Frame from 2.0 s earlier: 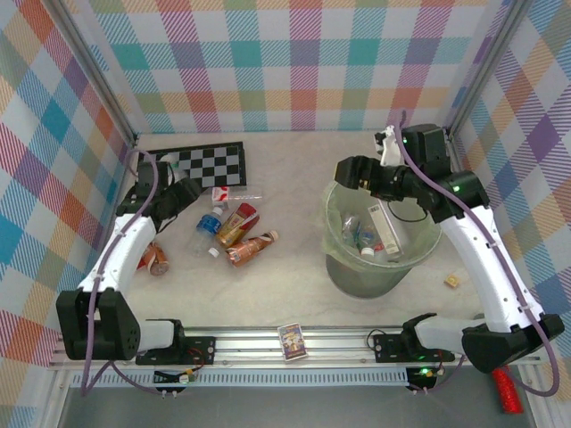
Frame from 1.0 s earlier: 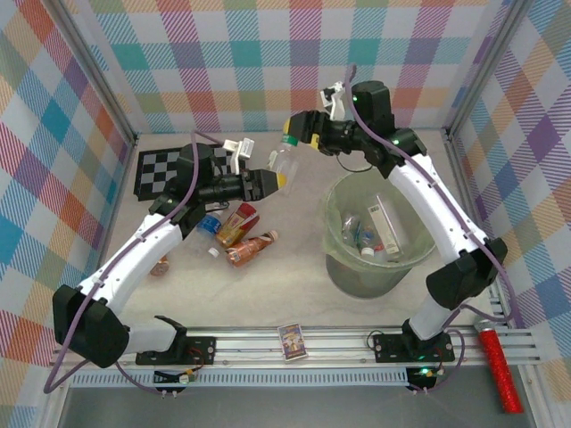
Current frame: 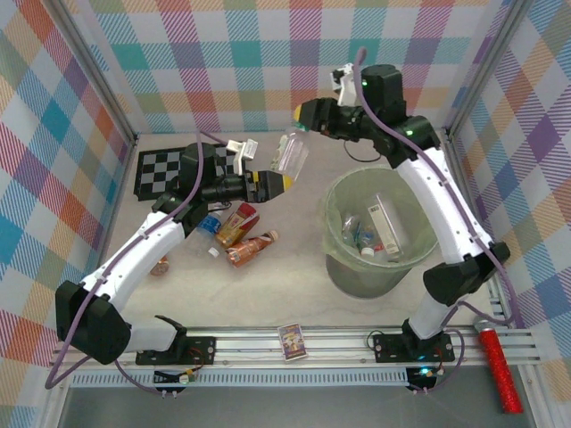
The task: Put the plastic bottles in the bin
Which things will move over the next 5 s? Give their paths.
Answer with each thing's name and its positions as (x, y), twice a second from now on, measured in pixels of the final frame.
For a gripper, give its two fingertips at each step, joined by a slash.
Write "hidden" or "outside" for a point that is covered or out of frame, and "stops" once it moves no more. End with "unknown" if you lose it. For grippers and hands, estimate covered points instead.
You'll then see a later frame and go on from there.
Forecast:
clear bottle with green band: (293, 148) (390, 170) (387, 219) (383, 226) (379, 232) (376, 237) stops
clear bottle with blue label: (205, 231) (205, 231) (205, 231) (205, 231) (205, 231) (204, 231) (197, 234) (192, 233) (192, 226) (224, 177) (262, 164)
red and gold bottle: (236, 227) (236, 227) (236, 227) (236, 227) (236, 227) (235, 228) (235, 231) (245, 235) stops
brown coffee bottle: (250, 249) (250, 249) (250, 249) (250, 249) (250, 249) (250, 250) (252, 254) (263, 262) (271, 266) (269, 266) (265, 264)
robot's left gripper: (276, 181)/(290, 182) (254, 177)/(272, 171) (231, 199)/(256, 189) (209, 206)/(237, 200) (189, 215)/(220, 208) (183, 232)/(214, 223) (182, 248)/(210, 234) (185, 255)/(207, 243) (186, 250)/(203, 240) (214, 203)/(230, 194) (263, 189)/(274, 187)
robot's right gripper: (298, 114)/(307, 118) (401, 132)/(414, 134) (386, 185)/(401, 186) (378, 213)/(391, 215) (375, 208)/(396, 213) (375, 191)/(400, 197) (372, 191)/(397, 197) (369, 189)/(393, 195) (359, 182)/(380, 188) (310, 164)/(327, 168) (271, 155)/(292, 159)

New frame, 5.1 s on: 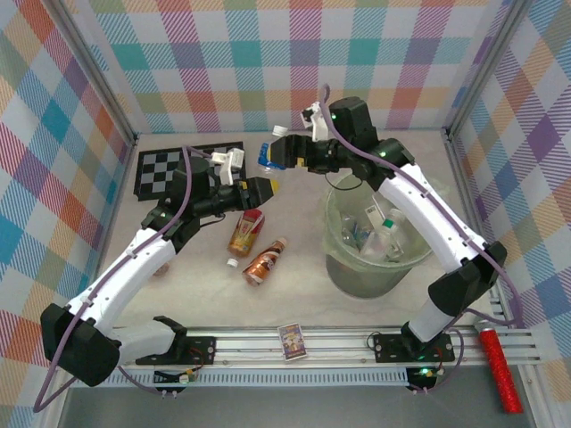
clear bottle with blue label: (269, 162) (289, 158) (324, 156) (385, 187) (362, 212) (354, 212) (355, 211) stops
red and gold bottle: (246, 235) (246, 235) (246, 235) (246, 235) (246, 235) (246, 235) (246, 235) (246, 235) (246, 233) (248, 227) (257, 200)
robot's left gripper: (266, 189)/(277, 187) (270, 190)/(285, 187) (245, 195)/(269, 191) (222, 211)/(250, 203) (220, 224)/(249, 219) (220, 226)/(249, 222) (220, 230)/(249, 225) (223, 239)/(252, 235) (226, 250)/(254, 248) (231, 246)/(249, 245) (238, 216)/(255, 216)
robot's right gripper: (269, 156)/(290, 160) (272, 154)/(286, 157) (327, 140)/(345, 143) (380, 172)/(401, 177) (357, 195)/(375, 203) (349, 193)/(364, 203) (356, 193)/(379, 208) (363, 184)/(387, 198) (360, 179)/(383, 192) (358, 176)/(382, 189) (339, 168)/(360, 177)

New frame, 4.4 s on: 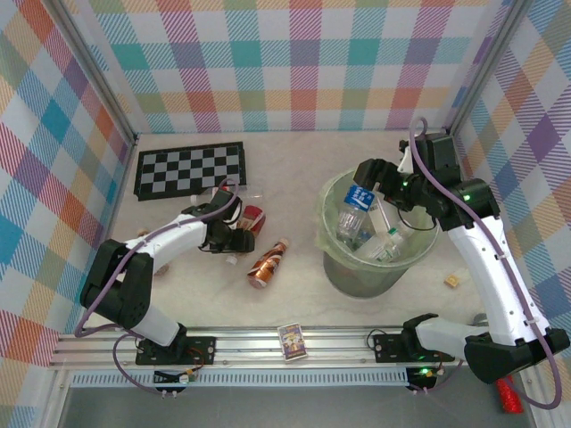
clear bottle with blue label: (356, 208) (356, 208) (356, 208) (356, 208) (356, 208) (355, 207) (354, 207) (351, 204) (344, 196) stops
red and gold bottle: (246, 232) (256, 205) (265, 179) (273, 166) (286, 146) (312, 160) (345, 198) (370, 226) (364, 217) (367, 210) (368, 210)
bin with green liner: (376, 230) (376, 230) (376, 230) (376, 230) (376, 230) (376, 230) (376, 229) (375, 227) (372, 219) stops
robot's left gripper: (230, 248)/(249, 247) (236, 224)/(253, 223) (255, 195)/(269, 193) (263, 190)/(275, 188) (262, 192)/(281, 189) (258, 203)/(280, 202) (240, 221)/(265, 224) (237, 232)/(263, 235) (237, 233)/(263, 236) (241, 241)/(269, 245) (241, 272)/(268, 279)
robot's right gripper: (358, 176)/(381, 189) (351, 170)/(373, 181) (279, 152)/(305, 159) (262, 154)/(285, 158) (268, 141)/(286, 144) (347, 123)/(368, 128) (388, 192)/(410, 200) (368, 205)/(385, 216) (356, 195)/(373, 209) (366, 182)/(395, 200) (369, 173)/(398, 190)

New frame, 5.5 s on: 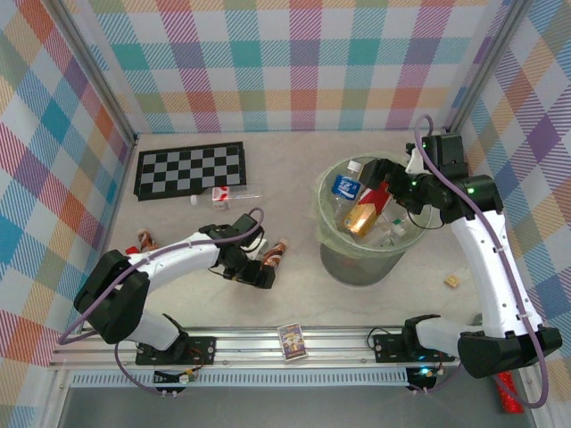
red and gold bottle: (368, 210) (368, 210) (368, 210) (368, 210) (368, 210) (368, 210) (369, 210) (370, 210) (382, 209) stops
brown coffee bottle: (269, 263) (271, 244) (260, 184) (274, 175) (277, 172) (299, 181) (322, 191) (345, 200) (348, 210) (347, 211) (346, 215)
robot's left gripper: (245, 278)/(268, 284) (252, 257)/(269, 262) (241, 207)/(259, 211) (261, 193)/(275, 197) (259, 190)/(283, 196) (247, 199)/(274, 202) (219, 211)/(245, 199) (215, 217)/(242, 205) stops
robot's right gripper: (364, 177)/(392, 194) (360, 172)/(385, 187) (308, 158)/(332, 167) (273, 148)/(294, 155) (278, 144)/(286, 147) (332, 120)/(343, 121) (361, 149)/(374, 149) (340, 173)/(352, 174) (337, 192)/(355, 194) (342, 169)/(358, 170) (333, 184)/(346, 185)

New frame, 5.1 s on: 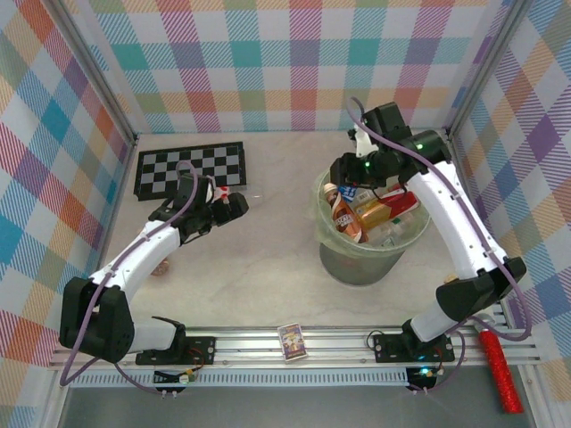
brown coffee bottle: (153, 254) (153, 254) (153, 254) (154, 253) (156, 250) (168, 235) (222, 177) (261, 169) (271, 169) (270, 166) (319, 162)
robot's left gripper: (216, 218)/(242, 206) (184, 224)/(208, 203) (140, 254)/(162, 228) (144, 272)/(162, 246) (152, 269)/(163, 251) (160, 257)/(169, 241) (216, 194)/(225, 185) (258, 192)/(264, 189) (264, 193)/(270, 190) (266, 188)/(276, 183) (264, 187)/(275, 183)
robot's right gripper: (334, 179)/(348, 180) (355, 173)/(375, 175) (350, 171)/(371, 175) (349, 172)/(369, 175) (351, 170)/(372, 174) (352, 168)/(372, 172) (325, 152)/(342, 157) (275, 139)/(295, 145) (272, 141)/(279, 144) (273, 137)/(280, 140) (328, 118)/(335, 121)

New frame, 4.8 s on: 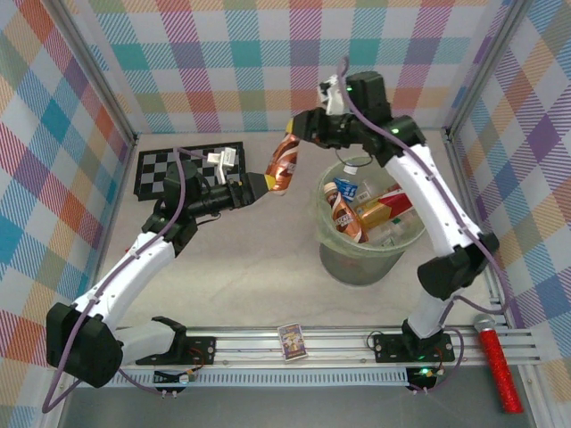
brown coffee bottle: (284, 160) (371, 164) (376, 187) (368, 192) (364, 195) stops
clear bottle with red label: hidden hidden hidden hidden hidden (228, 196) (228, 195) (227, 191) (225, 186) (249, 181) (267, 183)
robot's left gripper: (265, 188)/(275, 182) (266, 188)/(278, 184) (268, 195)/(284, 189) (259, 204)/(278, 194) (254, 205)/(272, 192) (226, 205)/(244, 185) (215, 213)/(230, 189) (216, 208)/(226, 189) (210, 197)/(220, 181) (231, 179)/(246, 176) (259, 178)/(268, 183)
robot's right gripper: (291, 129)/(298, 131) (388, 128)/(397, 132) (381, 156)/(390, 160) (371, 159)/(389, 167) (358, 156)/(371, 160) (358, 162)/(372, 166) (375, 171)/(394, 176) (383, 177)/(402, 183) (377, 173)/(395, 179) (334, 154)/(348, 157) (280, 152)/(299, 156)

